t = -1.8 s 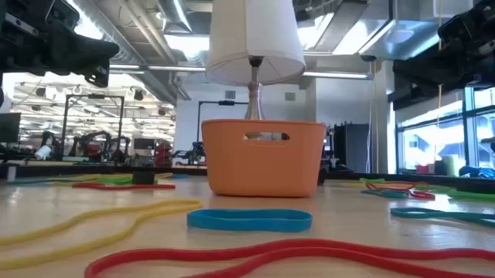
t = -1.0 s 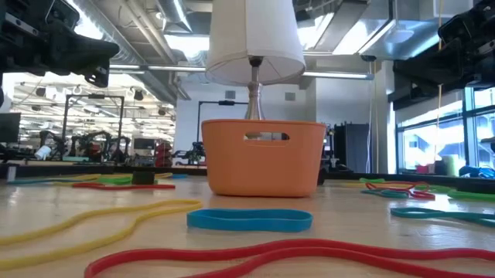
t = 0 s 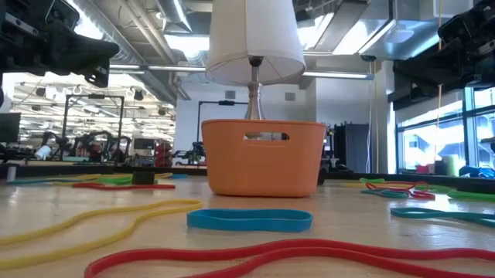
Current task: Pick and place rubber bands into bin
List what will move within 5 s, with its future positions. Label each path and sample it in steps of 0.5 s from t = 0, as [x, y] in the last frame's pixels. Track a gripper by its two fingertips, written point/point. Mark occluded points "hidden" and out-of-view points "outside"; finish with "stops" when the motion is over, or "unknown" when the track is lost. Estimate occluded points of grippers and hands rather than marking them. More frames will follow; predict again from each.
long yellow rubber band: [370, 185] [370, 185] [370, 185] [370, 185] [370, 185] [370, 185] [370, 185] [369, 183] [366, 171] [359, 144] [350, 106]
robot's right gripper: [396, 67]/[393, 69] [396, 67]/[393, 69] [396, 67]/[393, 69] [386, 67]/[386, 67] [354, 71]/[354, 71] [353, 139]/[353, 139] [371, 179]/[373, 179] [369, 188]/[371, 186] [376, 187]/[376, 187] [375, 138]/[375, 138] [339, 65]/[339, 65]

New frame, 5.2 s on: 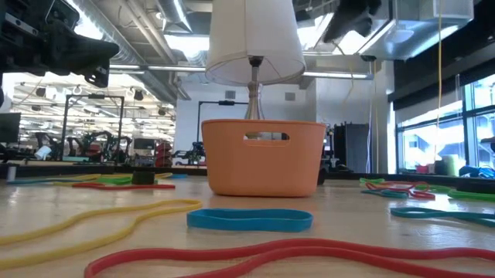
long yellow rubber band: [343, 73] [289, 117] hidden hidden hidden hidden hidden hidden hidden hidden hidden
robot's left gripper: [117, 50]/[117, 50] [117, 50]/[117, 50] [117, 50]/[117, 50] [117, 50]/[117, 50] [121, 53]/[121, 53] [131, 61]/[130, 61] [141, 84]/[141, 84] [172, 80]/[172, 80] [153, 138]/[153, 138] [139, 177]/[136, 180] [144, 178]/[139, 182]
robot's right gripper: [321, 39]/[321, 39] [279, 77]/[279, 77] [254, 139]/[254, 139] [257, 125]/[259, 127] [311, 78]/[311, 79] [367, 103]/[367, 103] [377, 123]/[376, 124] stops

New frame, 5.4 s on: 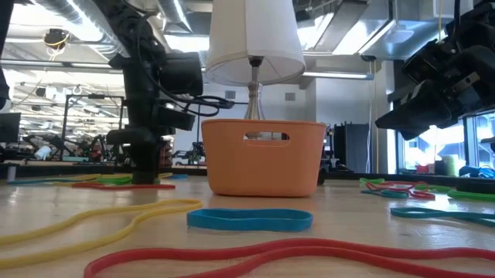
small yellow rubber band: [151, 179] [159, 167] [180, 156] [223, 146] [266, 136] hidden hidden hidden hidden hidden hidden
robot's left gripper: [151, 187]/[148, 190] [161, 173]/[161, 173] [176, 132]/[176, 132] [235, 80]/[235, 80] [269, 133]/[269, 133] [263, 171]/[264, 171] [253, 179]/[255, 180] [259, 165]/[262, 166] [250, 153]/[251, 154] [232, 118]/[232, 118] [190, 92]/[190, 92]

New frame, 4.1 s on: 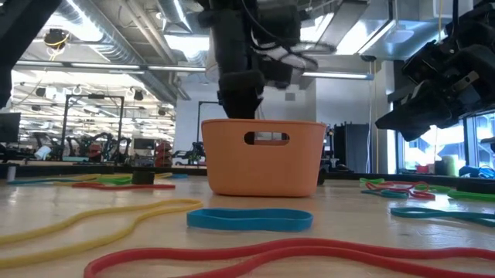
robot's left gripper: [250, 146]/[251, 147] [228, 108]/[228, 108] [184, 88]/[184, 88] [167, 93]/[167, 93] [163, 105]/[163, 105] [162, 92]/[162, 92] [157, 90]/[157, 90] stops
robot's right gripper: [377, 124]/[376, 125] [380, 131]/[378, 132] [368, 120]/[367, 121] [361, 118]/[361, 118] [398, 148]/[399, 148] [419, 155]/[420, 156] [409, 177]/[411, 178] [413, 195]/[417, 194] [400, 182]/[402, 183] [406, 188]/[411, 189] [419, 198]/[420, 198]

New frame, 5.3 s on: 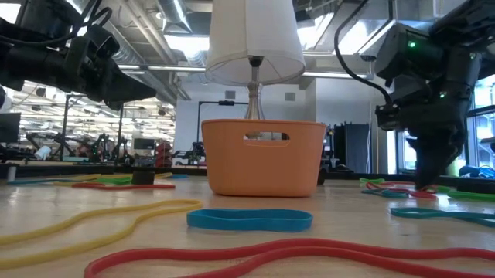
red rubber band: [402, 191] [402, 191] [402, 191] [403, 191] [409, 179] [370, 128] [325, 119] [282, 123] [260, 141] hidden hidden
robot's right gripper: [425, 194]/[425, 194] [392, 166]/[392, 166] [369, 172]/[366, 171] [375, 194]/[373, 193] [389, 168]/[389, 168] [355, 96]/[355, 96] [288, 35]/[288, 35] [249, 72]/[249, 72] [249, 127]/[250, 127] [255, 172]/[255, 172] [255, 177]/[255, 177]

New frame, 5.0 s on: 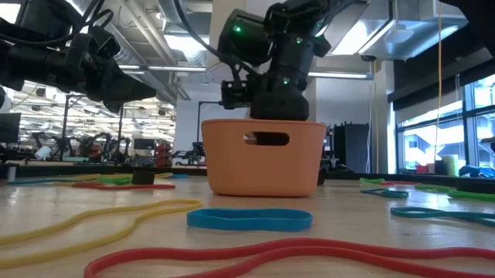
robot's left gripper: [156, 94]/[156, 94] [156, 94]/[156, 93] [157, 95]/[157, 94] [158, 92]/[158, 92] [164, 88]/[164, 88] [164, 106]/[164, 105] [152, 124]/[153, 123] [124, 152]/[127, 153] [99, 179]/[102, 182] [102, 174]/[104, 176] [107, 169]/[109, 170]
robot's right gripper: [255, 177]/[255, 177] [262, 154]/[263, 155] [269, 110]/[269, 112] [325, 79]/[325, 79] [366, 115]/[365, 116] [371, 124]/[370, 124] stops

